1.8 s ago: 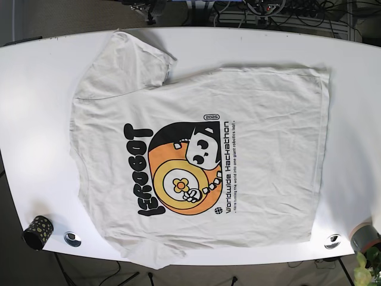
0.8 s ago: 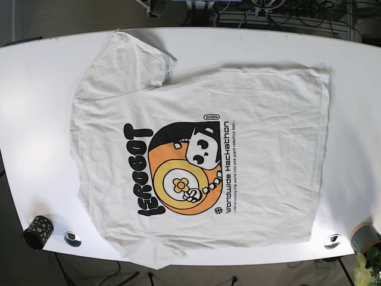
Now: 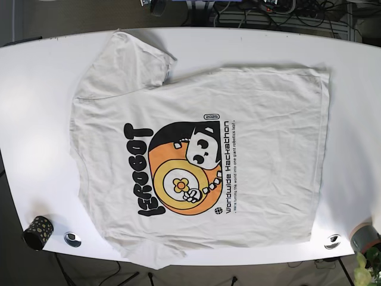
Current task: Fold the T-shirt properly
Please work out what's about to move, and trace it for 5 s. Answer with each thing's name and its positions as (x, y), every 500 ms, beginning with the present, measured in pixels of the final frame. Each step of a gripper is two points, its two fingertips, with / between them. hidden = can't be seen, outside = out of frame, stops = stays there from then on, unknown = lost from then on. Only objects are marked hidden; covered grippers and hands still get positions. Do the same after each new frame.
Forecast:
robot's left gripper: outside outside (295, 10)/(284, 8) (296, 31)/(285, 29) (305, 54)/(284, 50) (316, 64)/(295, 62) (331, 66)/(311, 66) (345, 65)/(327, 68) (349, 59)/(333, 64) (352, 64)/(337, 67) (341, 67)/(325, 68)
robot's right gripper: outside outside (148, 11)/(146, 12) (147, 42)/(145, 43) (137, 67)/(131, 67) (134, 70)/(124, 68) (110, 58)/(97, 54) (120, 44)/(109, 40) (131, 46)/(124, 43) (127, 45)/(126, 45) (127, 46)/(126, 45)

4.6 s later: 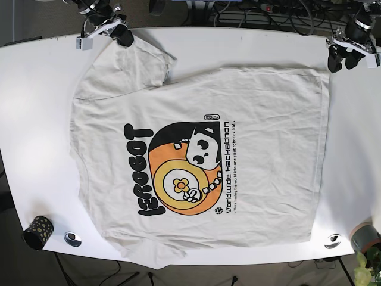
white printed T-shirt: (193, 155) (193, 156) (193, 156) (193, 156) (199, 148) (209, 134) (212, 134) (211, 145) (212, 152) (213, 159) (214, 163)
robot's left gripper: (350, 63)/(335, 66) (337, 66)/(322, 67) (326, 76)/(312, 76) (316, 78)/(315, 78) (326, 66)/(325, 66) (335, 39)/(334, 39) (326, 74)/(325, 74) (333, 99)/(333, 98) (337, 110)/(336, 110) (341, 129)/(340, 129) (343, 142)/(342, 142)
robot's right gripper: (127, 45)/(126, 45) (127, 46)/(126, 45) (127, 47)/(126, 47) (127, 52)/(126, 52) (126, 41)/(126, 41) (135, 17)/(134, 17) (132, 49)/(131, 49) (127, 88)/(126, 89) (124, 124)/(123, 124) (126, 153)/(125, 153) (125, 167)/(124, 167)

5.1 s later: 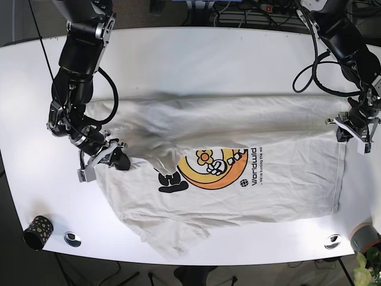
white printed T-shirt: (214, 163) (214, 163) (214, 163) (214, 163) (215, 160) (216, 145) (218, 130) (219, 114) (217, 109) stops
robot's left gripper: (342, 141)/(341, 141) (351, 148)/(332, 147) (359, 122)/(341, 119) (351, 115)/(332, 111) (348, 112)/(330, 109) (340, 111)/(339, 111) (345, 91)/(343, 91) (353, 65)/(351, 65) (360, 72)/(341, 65) (357, 90)/(339, 85) (348, 90)/(330, 84)
robot's right gripper: (125, 167)/(124, 167) (121, 170)/(101, 167) (96, 127)/(74, 128) (98, 112)/(77, 111) (104, 114)/(91, 113) (102, 111)/(101, 111) (103, 81)/(102, 82) (103, 43)/(101, 43) (102, 44)/(84, 44) (106, 70)/(87, 73) (137, 90)/(127, 94)

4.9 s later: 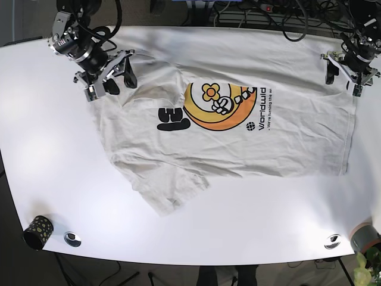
robot's left gripper: (348, 90)/(330, 84) (345, 84)/(328, 80) (343, 87)/(325, 82) (343, 87)/(325, 82) (349, 107)/(330, 104) (353, 123)/(334, 120) (358, 134)/(339, 131) (379, 161)/(351, 164) (352, 178)/(327, 181) (347, 172)/(322, 176) (342, 170)/(320, 174)
robot's right gripper: (131, 87)/(115, 92) (141, 87)/(136, 89) (137, 114)/(132, 115) (121, 139)/(117, 140) (114, 144)/(95, 147) (111, 166)/(93, 166) (122, 165)/(105, 163) (126, 163)/(122, 162) stops

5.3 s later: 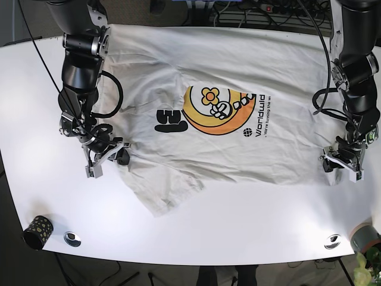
white printed T-shirt: (217, 109) (217, 110) (216, 110) (218, 100) (222, 85) (224, 74) (224, 70) (224, 70) (224, 70) (219, 87) (217, 96)
robot's left gripper: (339, 168)/(325, 171) (328, 171)/(327, 171) (337, 174)/(336, 174) (344, 158)/(343, 158) (349, 131)/(349, 131) (358, 105)/(357, 105) (368, 91)/(345, 87) (354, 107)/(335, 101) (343, 96)/(325, 88) (334, 125)/(317, 119) (355, 139)/(333, 134)
robot's right gripper: (125, 161)/(122, 161) (122, 164)/(120, 164) (116, 170)/(114, 170) (113, 150)/(110, 151) (114, 119)/(111, 120) (120, 88)/(116, 89) (118, 78)/(95, 82) (145, 101)/(122, 108) (137, 92)/(125, 94) (127, 111)/(116, 113) (127, 116)/(116, 117)

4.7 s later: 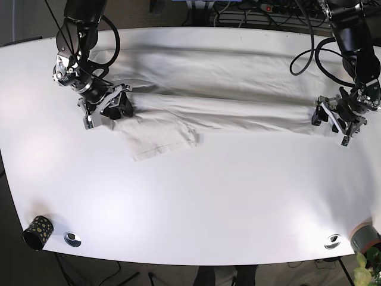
robot's left gripper: (334, 130)/(316, 123) (357, 139)/(334, 134) (345, 140)/(324, 138) (339, 139)/(338, 139) (350, 138)/(346, 137) (348, 132)/(347, 132) (361, 135)/(346, 133) (350, 133)/(337, 132) (345, 134)/(344, 134) (356, 121)/(356, 121) (359, 104)/(347, 102)
robot's right gripper: (126, 114)/(115, 116) (128, 116)/(117, 118) (129, 115)/(118, 117) (129, 115)/(118, 117) (131, 115)/(120, 117) (131, 115)/(120, 117) (131, 115)/(120, 117) (131, 115)/(120, 117) (131, 115)/(120, 117) (131, 115)/(120, 117) (134, 116)/(123, 117)

